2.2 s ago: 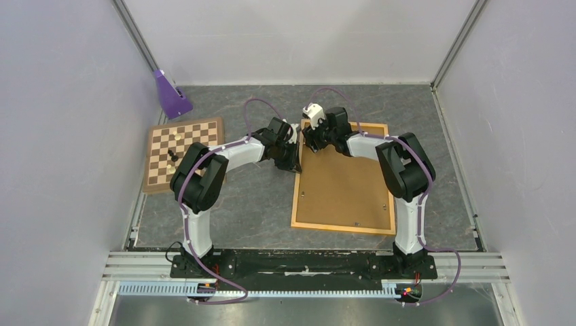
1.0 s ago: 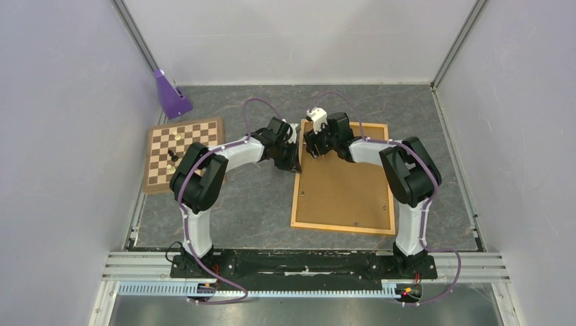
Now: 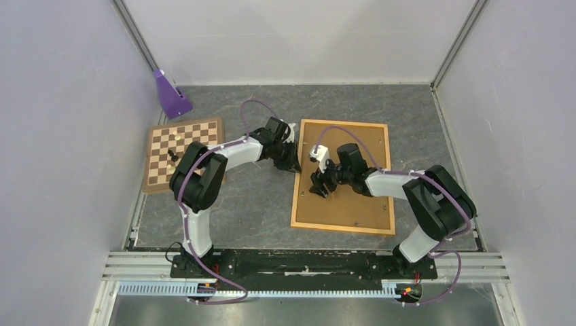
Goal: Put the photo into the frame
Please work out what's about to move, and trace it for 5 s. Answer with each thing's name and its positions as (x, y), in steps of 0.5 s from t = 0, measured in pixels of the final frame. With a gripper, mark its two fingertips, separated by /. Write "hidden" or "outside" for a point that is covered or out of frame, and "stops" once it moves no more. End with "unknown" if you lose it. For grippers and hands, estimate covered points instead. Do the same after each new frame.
robot's right gripper: (309, 190)/(315, 178) (304, 194)/(309, 181) (303, 192)/(308, 179) (300, 193)/(305, 180) (300, 194)/(304, 180) (299, 194)/(303, 181) (305, 190)/(310, 177) (303, 199)/(307, 186) stops

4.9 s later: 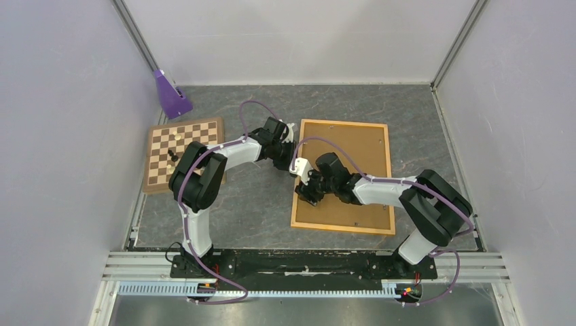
wooden picture frame: (344, 176) (340, 176) (333, 176) (319, 178) stops
robot's left gripper: (297, 171)/(300, 171) (297, 171)/(300, 171) (286, 166)/(289, 166) (271, 171)/(274, 171) stops
robot's right gripper: (300, 198)/(304, 184) (307, 185)/(314, 172) (341, 165)/(352, 155) (348, 157)/(361, 149) (327, 132)/(338, 124) (313, 130)/(322, 120) stops

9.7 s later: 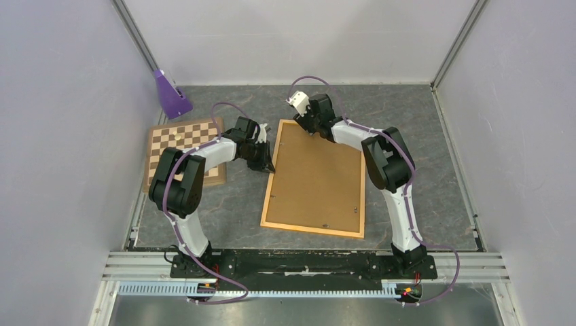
robot's right gripper: (307, 125)/(315, 115) (306, 126)/(314, 117) (303, 124)/(311, 115) (304, 126)/(312, 117) (304, 125)/(312, 115) (305, 124)/(313, 115) (306, 124)/(314, 114) (305, 125)/(315, 114) (328, 126)/(340, 115) (348, 146)/(360, 136) (354, 143)/(366, 133)

